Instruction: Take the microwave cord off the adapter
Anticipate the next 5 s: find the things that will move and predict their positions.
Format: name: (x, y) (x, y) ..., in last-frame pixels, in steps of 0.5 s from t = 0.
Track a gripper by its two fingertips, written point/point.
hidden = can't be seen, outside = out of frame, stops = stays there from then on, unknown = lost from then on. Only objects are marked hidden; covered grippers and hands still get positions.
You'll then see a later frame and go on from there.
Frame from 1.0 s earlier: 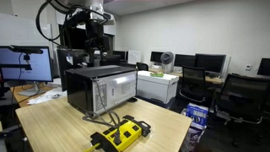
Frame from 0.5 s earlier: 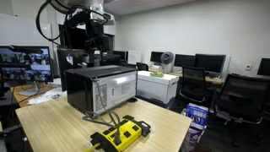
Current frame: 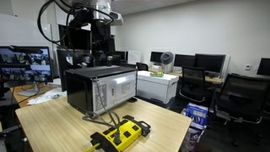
gray microwave cord with plug: (105, 120) (105, 120) (105, 120) (105, 120) (105, 121) (105, 121) (105, 121) (105, 120) (105, 121) (106, 118) (105, 111)
gripper: (108, 66)/(98, 66) (120, 84)/(115, 80) (116, 97)/(120, 90) (109, 113)/(120, 104) (105, 132)/(119, 119) (112, 140)/(122, 126) (118, 135)/(125, 123) (121, 134)/(124, 128) (121, 131)/(122, 130) (122, 125)/(123, 124) (122, 105)/(123, 105)

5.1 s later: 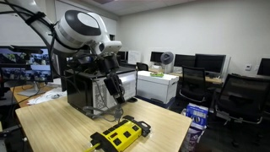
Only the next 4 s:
gray microwave cord with plug: (105, 110) (103, 105) (99, 105) (93, 107) (89, 109) (90, 116) (90, 122) (90, 125) (91, 126)
gripper: (122, 104)/(123, 103) (118, 92)/(119, 92) (114, 86)/(115, 85) (101, 88)/(101, 88) (92, 102)/(92, 101) (92, 115)/(92, 114) (89, 115)/(90, 113) (88, 89)/(89, 88) (88, 80)/(88, 79)

